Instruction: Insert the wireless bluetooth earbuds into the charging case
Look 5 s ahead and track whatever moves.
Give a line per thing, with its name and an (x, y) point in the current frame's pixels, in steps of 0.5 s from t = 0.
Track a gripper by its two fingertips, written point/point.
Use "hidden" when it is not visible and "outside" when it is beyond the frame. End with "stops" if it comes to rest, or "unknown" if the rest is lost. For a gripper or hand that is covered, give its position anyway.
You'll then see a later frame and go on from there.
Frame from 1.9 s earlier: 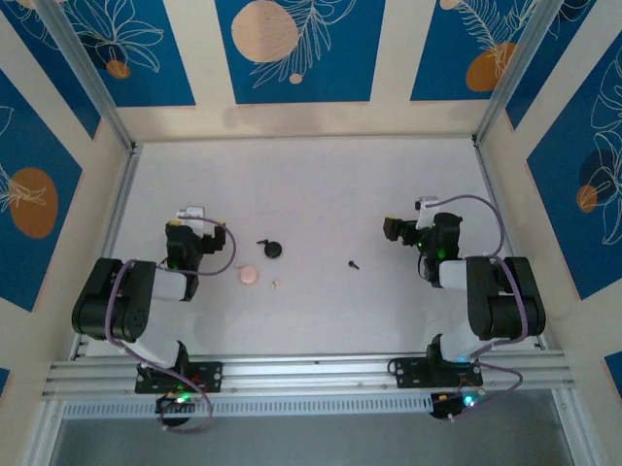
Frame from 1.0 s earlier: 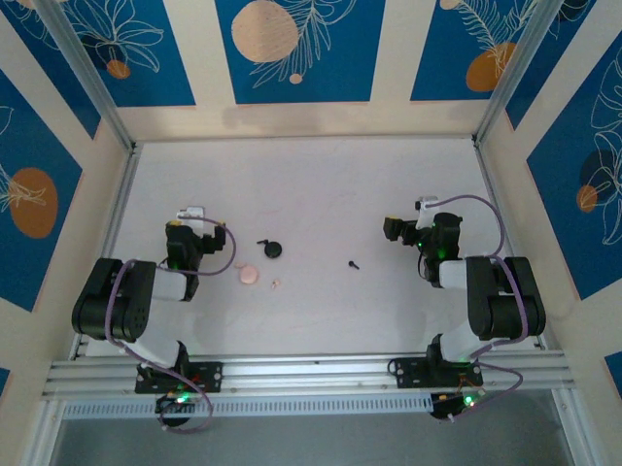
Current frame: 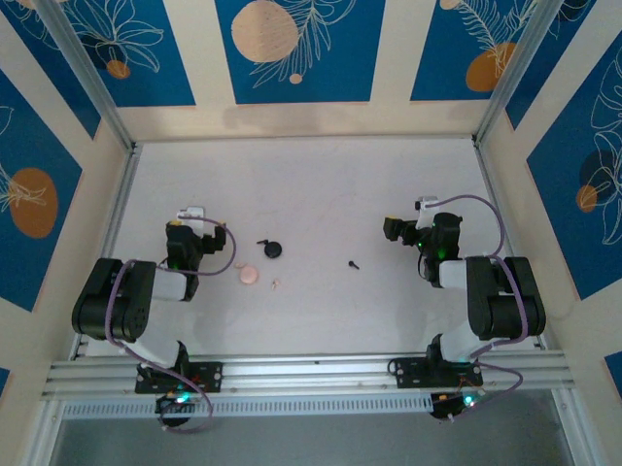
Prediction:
pink charging case: (249, 275) (249, 275) (249, 275) (249, 275) (249, 275) (248, 275) (249, 275) (265, 260) (280, 254) (289, 258) (290, 256)
robot's left gripper: (183, 221)/(217, 222) (182, 202)/(211, 202) (208, 230)/(232, 229) (228, 269)/(252, 270) (236, 276)/(259, 277) (238, 277)/(260, 277) (241, 276)/(256, 277) (248, 259)/(262, 262) (277, 248)/(286, 259) (290, 252)/(296, 266) (290, 249)/(296, 263)
robot's right gripper: (390, 217)/(420, 215) (395, 191)/(426, 194) (369, 217)/(395, 224) (342, 235)/(366, 240) (336, 235)/(360, 239) (335, 232)/(358, 237) (334, 232)/(356, 236) (332, 227)/(353, 233) (330, 226)/(342, 231) (306, 242)/(313, 246) (292, 250)/(299, 252)

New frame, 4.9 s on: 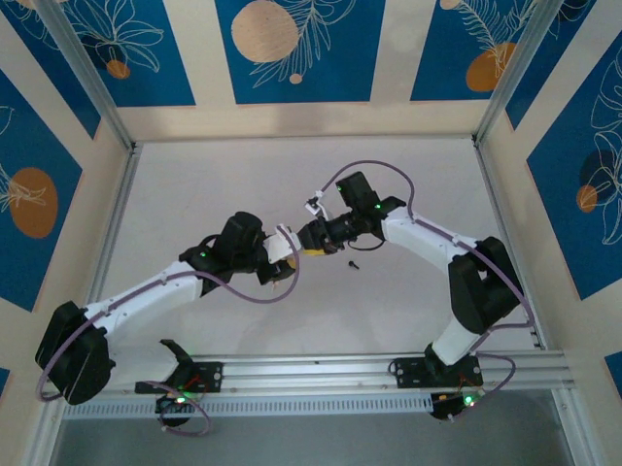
pink charging case: (290, 256) (290, 255) (297, 251) (313, 253) (312, 261) (306, 263) (306, 260) (310, 255) stops
robot's left gripper: (290, 250)/(296, 264) (290, 248)/(296, 262) (286, 240)/(299, 268) (295, 239)/(300, 262) (297, 248)/(298, 271) (298, 256)/(297, 272) (299, 261)/(298, 269) (307, 259)/(307, 265) (312, 255)/(312, 260) (313, 256)/(313, 262) (310, 254)/(310, 271)
robot's right gripper: (293, 249)/(300, 251) (290, 254)/(296, 255) (295, 254)/(298, 254) (323, 253)/(324, 249) (318, 267)/(317, 262) (310, 268)/(309, 263) (308, 267)/(306, 263) (325, 272)/(324, 254) (318, 264)/(317, 245) (318, 259)/(317, 249) (320, 254)/(319, 249)

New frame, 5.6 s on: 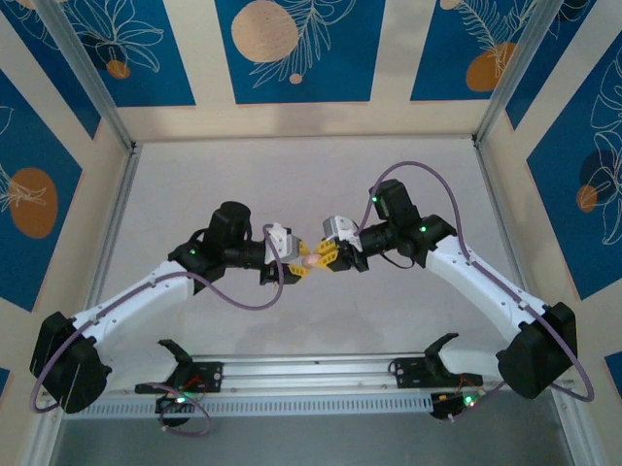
pink charging case: (312, 260) (313, 258) (313, 256) (314, 253) (289, 231) (242, 217) (233, 219) (224, 221) (218, 222) stops
robot's left gripper: (310, 255)/(310, 271) (310, 256)/(310, 270) (310, 258)/(310, 266) (310, 258)/(310, 264) (287, 235)/(289, 240) (241, 222)/(245, 224) (221, 223)/(225, 224) (219, 228)/(224, 228) stops
robot's right gripper: (317, 262)/(316, 257) (316, 261)/(315, 256) (316, 261)/(314, 249) (324, 237)/(325, 224) (330, 219)/(335, 210) (307, 226)/(318, 227) (282, 249)/(296, 251) (272, 265)/(287, 267) (270, 278)/(283, 279) (272, 281)/(283, 283) (273, 283)/(283, 284)

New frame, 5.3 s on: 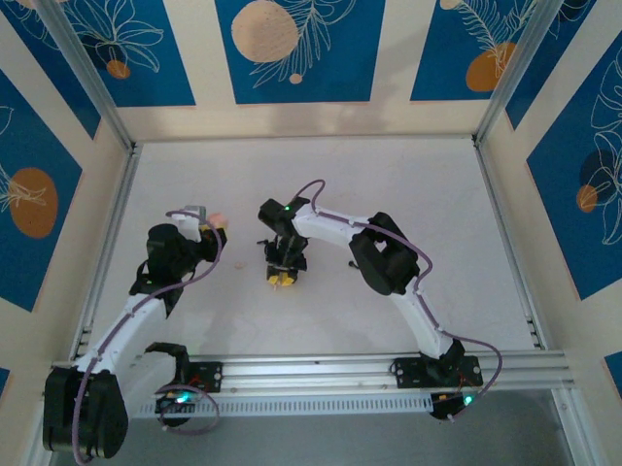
pink charging case: (217, 221) (229, 225) (260, 236) (293, 247) (307, 251) (305, 246) stops
pink earbud: (276, 284) (282, 284) (300, 275) (316, 266) hidden hidden (309, 247) (310, 244) (312, 240) (310, 243) (308, 244)
robot's left gripper: (218, 227)/(223, 228) (224, 229)/(227, 229) (261, 240)/(264, 242) (296, 256)/(298, 259) (307, 255)/(309, 259) (306, 249)/(309, 252) (306, 248)/(309, 252) (305, 245)/(307, 249) (305, 245)/(307, 249) (304, 249)/(306, 253) (302, 249)/(304, 253)
robot's right gripper: (274, 283)/(282, 285) (277, 283)/(283, 283) (299, 273)/(305, 275) (322, 248)/(327, 250) (320, 242)/(325, 244) (314, 241)/(320, 243) (310, 243)/(322, 245) (318, 226)/(328, 229) (316, 235)/(321, 237) (314, 240)/(318, 241) (311, 243)/(316, 245)

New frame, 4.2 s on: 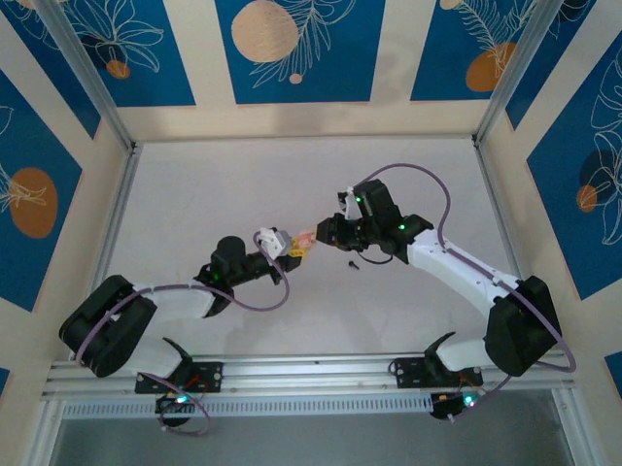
pink charging case: (305, 241) (303, 247) (302, 243) (289, 235) (277, 228) (255, 222) (200, 222) (189, 227) (182, 229) stops
pink earbud: (311, 240) (309, 246) (307, 244) (294, 237) (281, 230) (259, 224) (204, 223) hidden hidden hidden hidden
robot's left gripper: (305, 246)/(307, 249) (303, 251)/(305, 254) (302, 247)/(304, 251) (302, 246)/(304, 250) (299, 247)/(302, 251) (252, 223)/(255, 226) (202, 226)/(206, 226) (187, 230)/(191, 228) stops
robot's right gripper: (315, 236)/(320, 237) (312, 242)/(316, 243) (312, 241)/(321, 244) (314, 235)/(323, 237) (310, 240)/(316, 242) (295, 231)/(304, 233) (253, 241)/(264, 238) (239, 252)/(236, 238) (242, 270)/(235, 257) (240, 269)/(235, 260) (242, 270)/(239, 264)

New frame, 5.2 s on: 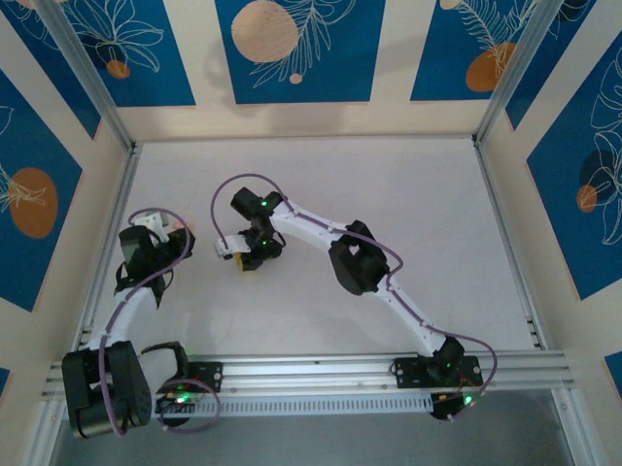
pink charging case: (183, 229) (188, 230) (216, 224) (219, 226) (217, 227) (215, 227) (214, 226) (216, 226) (232, 228) (277, 232) (313, 233)
pink earbud: hidden hidden hidden hidden hidden hidden hidden hidden (237, 229) (280, 234) (316, 236)
pink earbud: hidden hidden hidden (319, 292) (319, 292) (319, 292) (319, 292) (321, 293) (325, 285) (329, 269) hidden
robot's left gripper: (186, 232)/(189, 231) (191, 231)/(194, 230) (218, 228)/(221, 228) (220, 230)/(224, 230) (219, 231)/(222, 231) (218, 230)/(221, 230) (217, 230)/(220, 230) (216, 231)/(220, 231) (231, 232)/(235, 232) (278, 244)/(281, 246) (318, 237)/(320, 240)
robot's right gripper: (243, 271)/(241, 265) (281, 289)/(280, 284) (316, 293)/(317, 284) (310, 270)/(320, 262) (312, 289)/(325, 284) (313, 292)/(323, 287) (316, 294)/(325, 291) (318, 292)/(324, 291) (322, 282)/(327, 282) (333, 252)/(337, 253) (345, 228)/(349, 228)

